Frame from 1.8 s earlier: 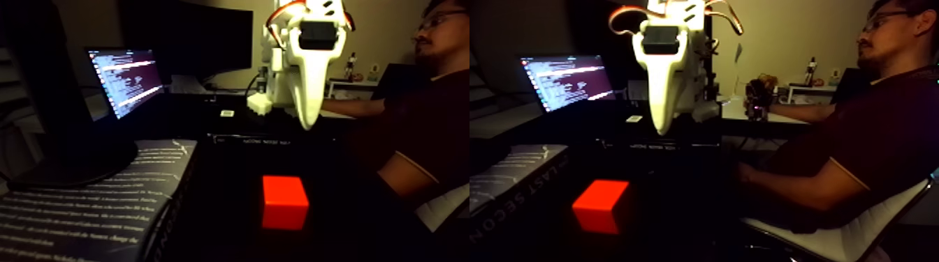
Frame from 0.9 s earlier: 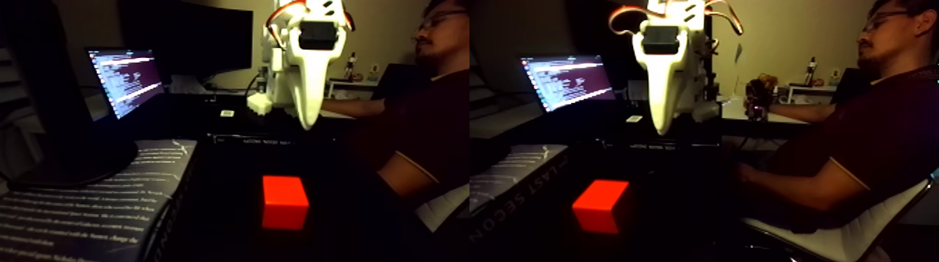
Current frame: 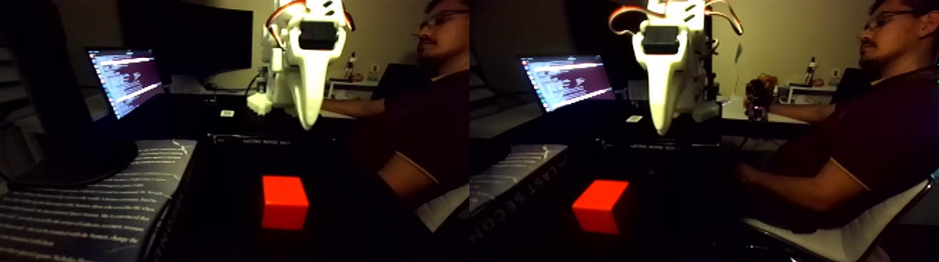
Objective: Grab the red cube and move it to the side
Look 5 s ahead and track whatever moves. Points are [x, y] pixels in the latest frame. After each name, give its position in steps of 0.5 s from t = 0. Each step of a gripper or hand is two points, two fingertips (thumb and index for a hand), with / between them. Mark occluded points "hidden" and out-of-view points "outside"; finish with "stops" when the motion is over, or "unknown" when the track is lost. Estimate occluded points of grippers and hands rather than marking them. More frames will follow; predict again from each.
white gripper: [305, 124]/[308, 129] [305, 124]/[308, 129] [305, 124]/[308, 129] [305, 124]/[308, 129] [304, 128]/[307, 132] [303, 118]/[308, 121] [292, 120]/[299, 121] [300, 73]/[320, 72] [298, 105]/[329, 108] [290, 134]/[328, 143] [278, 146]/[327, 159]
hand on the left: outside outside [310, 101]/[301, 102] [310, 101]/[301, 102] [310, 100]/[301, 101] [311, 94]/[302, 94] [311, 85]/[303, 84] [312, 73]/[305, 70] [312, 66]/[305, 64] stops
hand on the right: [310, 102]/[301, 107] [310, 102]/[301, 107] [314, 102]/[305, 105] [314, 102]/[305, 105] [314, 101]/[305, 104] [316, 94]/[309, 95] [319, 88]/[312, 85] [319, 77]/[311, 73] outside outside outside

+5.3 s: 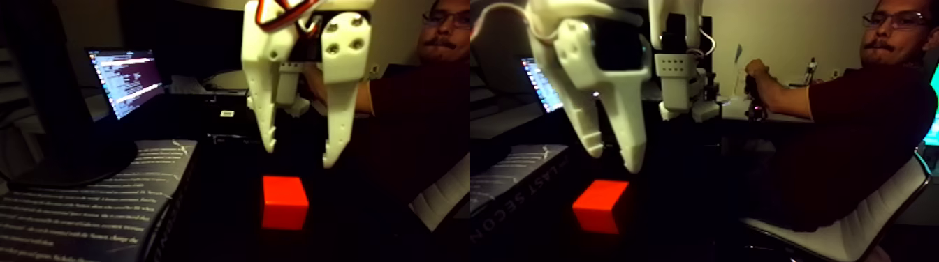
red cube: [285, 202] [285, 202] [285, 202] [285, 202] [285, 202] [285, 202] [283, 203] [276, 203] [256, 158] [232, 102] [208, 45]
white gripper: [270, 151]/[327, 167] [260, 166]/[334, 185] [247, 178]/[320, 197] [251, 183]/[324, 203] [258, 187]/[333, 209] [254, 199]/[336, 222] [253, 200]/[314, 220] [252, 199]/[301, 217] [236, 151]/[275, 169] [216, 92]/[245, 108] [195, 32]/[214, 48]

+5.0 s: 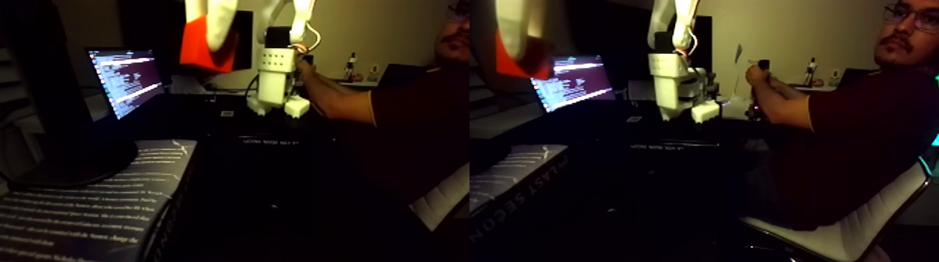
red cube: [208, 45] [181, 77] [154, 110] [144, 132] [156, 140] [152, 143] [142, 150] stops
white gripper: [195, 32]/[214, 48] [171, 69]/[181, 83] [148, 107]/[148, 118] [140, 133]/[134, 143] [152, 141]/[148, 151] [148, 145]/[142, 155] [140, 153]/[131, 164] [148, 145]/[150, 156] [176, 93]/[198, 97] [204, 41]/[246, 38] [293, 88]/[354, 86]
hand on the left: [305, 63]/[298, 60] [304, 62]/[297, 60] [303, 62]/[296, 60] [302, 61]/[295, 60] [302, 61]/[295, 60] [303, 61]/[295, 60] [304, 61]/[296, 60] [304, 62]/[296, 60] [304, 65]/[297, 62] [305, 67]/[298, 64] [312, 81]/[305, 79]

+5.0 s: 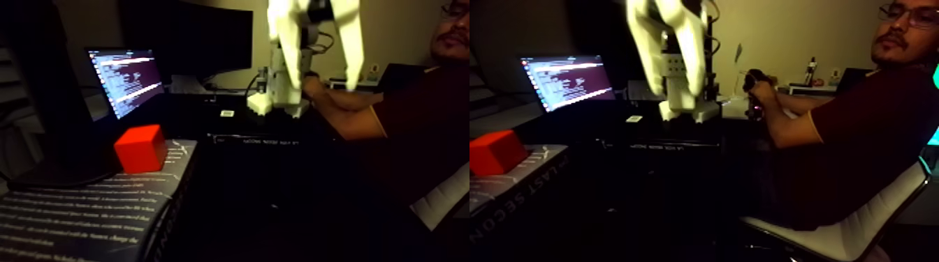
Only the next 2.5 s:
white gripper: [293, 88]/[354, 86] [321, 108]/[329, 105] [318, 115]/[324, 115] [315, 122]/[318, 125] stops
hand on the left: [312, 81]/[305, 79] [310, 100]/[301, 100] [307, 101]/[299, 102] [305, 103]/[296, 104] [304, 104]/[295, 105] outside
hand on the right: [321, 83]/[314, 79] [323, 98]/[314, 97] [322, 100]/[313, 100] [322, 103]/[313, 103] [321, 104]/[312, 105] outside

